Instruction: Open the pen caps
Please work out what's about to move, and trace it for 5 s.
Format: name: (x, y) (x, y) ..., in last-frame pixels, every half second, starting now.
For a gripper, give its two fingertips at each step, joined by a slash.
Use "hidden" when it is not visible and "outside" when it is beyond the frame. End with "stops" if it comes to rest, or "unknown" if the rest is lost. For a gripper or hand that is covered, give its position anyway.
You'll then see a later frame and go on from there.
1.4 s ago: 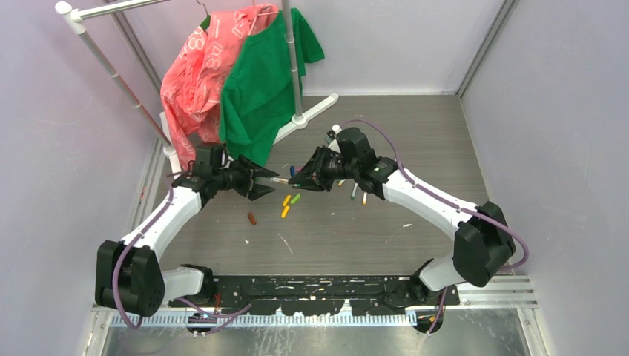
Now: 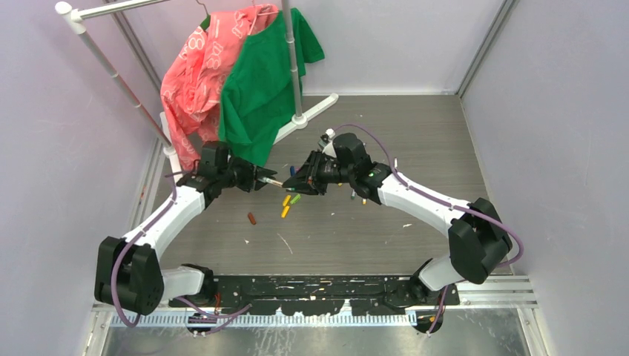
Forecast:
white marker with green tip: (279, 184) (279, 180) (278, 177) (278, 181) (286, 165) (286, 175) (287, 177) stops
translucent green pen cap: (263, 179) (267, 170) (269, 163) (270, 166) (270, 159) hidden hidden hidden hidden hidden hidden
robot's left gripper: (274, 177)/(275, 173) (276, 167)/(277, 165) (284, 155)/(285, 153) (287, 162)/(288, 160) (289, 155)/(290, 153) (288, 164)/(289, 162) (291, 164)/(292, 163) (291, 167)/(293, 165) (292, 171)/(293, 169) (293, 170)/(294, 169) (296, 167)/(297, 165)
robot's right gripper: (285, 186)/(287, 188) (285, 189)/(289, 193) (283, 187)/(287, 191) (275, 183)/(280, 187) (270, 189)/(275, 192) (269, 181)/(275, 183) (285, 188)/(292, 187) (293, 190)/(301, 188) (293, 185)/(302, 182) (289, 187)/(297, 185) (281, 187)/(282, 186)

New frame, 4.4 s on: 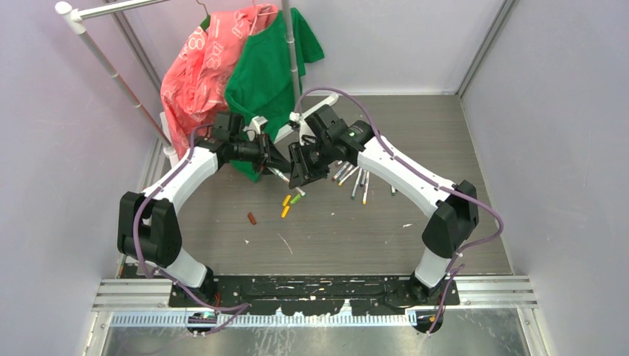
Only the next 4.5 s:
white marker with green tip: (288, 182) (290, 181) (286, 182) (284, 179) (297, 189) (321, 206) (329, 201) (340, 191) (349, 187) (355, 188)
magenta pen cap: hidden (300, 184) (300, 184) (300, 184) (300, 184) hidden hidden (314, 201) stops
robot's left gripper: (292, 170)/(294, 168) (296, 169)/(297, 167) (294, 165)/(296, 161) (291, 167)/(292, 165) (289, 161)/(291, 159) (297, 162)/(299, 160) (293, 172)/(297, 167) (287, 183)/(293, 177) (279, 178)/(286, 173) (253, 173)/(266, 165)
robot's right gripper: (291, 186)/(299, 184) (283, 187)/(288, 186) (280, 185)/(282, 184) (276, 183)/(278, 183) (289, 186)/(292, 185) (323, 201)/(326, 199) (328, 191)/(331, 190) (340, 193)/(342, 193) (343, 186)/(353, 186) (336, 161)/(364, 163)

